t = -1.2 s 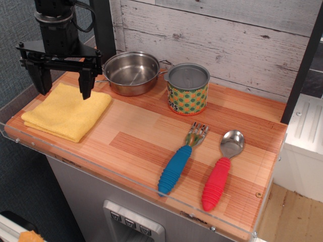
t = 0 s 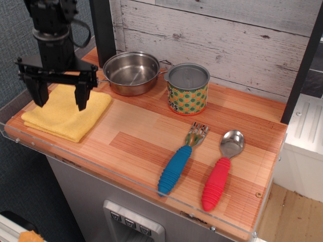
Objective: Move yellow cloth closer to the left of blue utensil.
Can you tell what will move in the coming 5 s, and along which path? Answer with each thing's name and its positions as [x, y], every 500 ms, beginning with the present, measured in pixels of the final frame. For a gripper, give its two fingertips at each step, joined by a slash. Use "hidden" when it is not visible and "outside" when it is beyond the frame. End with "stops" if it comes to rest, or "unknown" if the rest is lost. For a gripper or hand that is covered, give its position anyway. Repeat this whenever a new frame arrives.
yellow cloth: [68, 111] [68, 111] [69, 112] [74, 114] [79, 115] [87, 119] [110, 131] [123, 138] [127, 141] [130, 144] [131, 144]
black robot gripper: [42, 106]/[81, 110] [53, 105]/[79, 109] [63, 107]/[78, 109] [69, 112]/[81, 114] [76, 117]/[83, 119] [85, 123]/[90, 125] [109, 136]/[114, 138] [122, 143]/[127, 145] [126, 146]/[132, 148] [124, 144]/[136, 148] [122, 132]/[145, 138]

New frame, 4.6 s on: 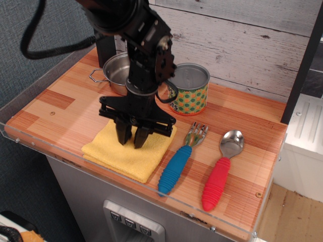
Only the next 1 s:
black robot gripper: [123, 144]/[137, 148] [121, 128]/[147, 135] [119, 113]/[156, 123]

